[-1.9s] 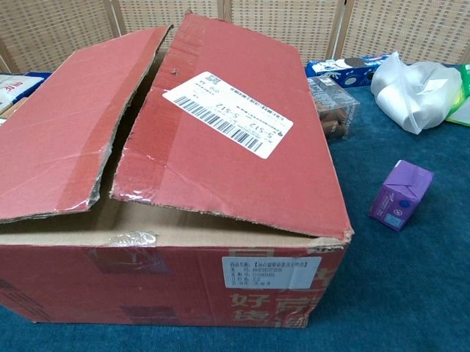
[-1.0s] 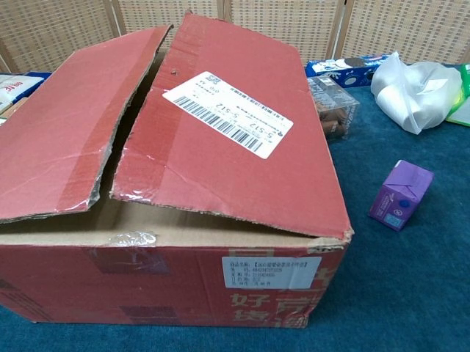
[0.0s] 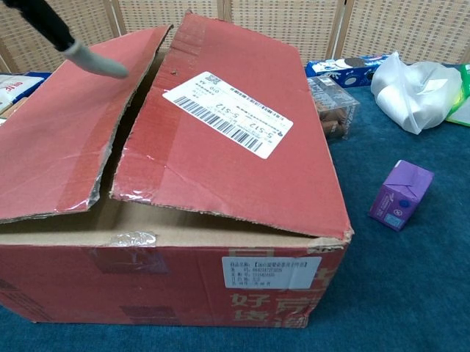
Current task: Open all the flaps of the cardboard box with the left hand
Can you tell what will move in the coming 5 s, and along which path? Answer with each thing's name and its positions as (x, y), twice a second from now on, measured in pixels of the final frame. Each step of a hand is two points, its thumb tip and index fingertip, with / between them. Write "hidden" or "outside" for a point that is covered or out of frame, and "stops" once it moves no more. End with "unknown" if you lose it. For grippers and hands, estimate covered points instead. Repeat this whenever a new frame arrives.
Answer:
red cardboard box: (169, 183) (170, 182) (171, 182) (182, 175) (196, 174) (189, 184) (187, 187) (187, 187) (187, 187) (187, 187) (182, 186)
five-fingered robot hand: (126, 73)/(180, 0) (162, 79)/(217, 0) (184, 82)/(239, 0) outside (395, 12)/(441, 0) (316, 18)/(364, 0) (223, 52)/(279, 0) (206, 103)/(261, 59) (188, 114)/(225, 81) (175, 117)/(204, 86) (164, 89)/(180, 70)

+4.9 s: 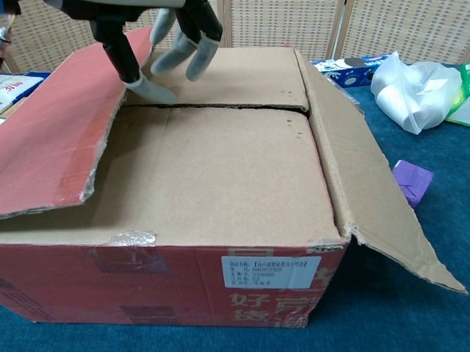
red cardboard box: (186, 187) (168, 182) (154, 177) (152, 178) (152, 179) (152, 181) stops
five-fingered robot hand: (174, 100)/(191, 79) (121, 45)/(138, 35) (79, 1)/(95, 0) outside outside outside outside outside (52, 104)/(111, 2) (57, 104)/(111, 7) (59, 112)/(112, 20)

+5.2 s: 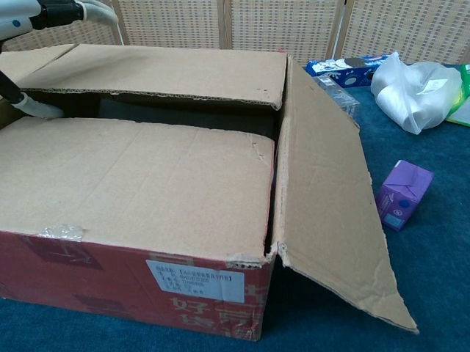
red cardboard box: (152, 183) (152, 182) (152, 170) (152, 173) (152, 181) stops
five-fingered robot hand: (62, 114)/(117, 22) (60, 81)/(110, 0) outside outside outside (104, 34)/(92, 18) (129, 35)/(118, 50) (159, 18)/(128, 75) (170, 55)/(132, 100) (171, 82)/(135, 121) (166, 90)/(123, 130)

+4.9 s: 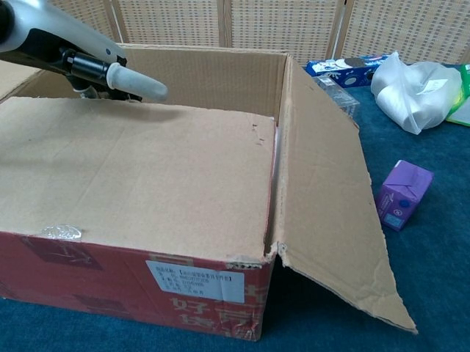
red cardboard box: (152, 183) (152, 183) (152, 183) (151, 178) (148, 167) (148, 164) (147, 163) (147, 168) (150, 180) (149, 196) (148, 199)
five-fingered robot hand: (166, 94)/(123, 131) (163, 65)/(121, 123) (154, 39)/(117, 109) (154, 0)/(117, 70) outside outside outside outside (0, 0)/(0, 143) (0, 35)/(8, 190) (88, 0)/(115, 136)

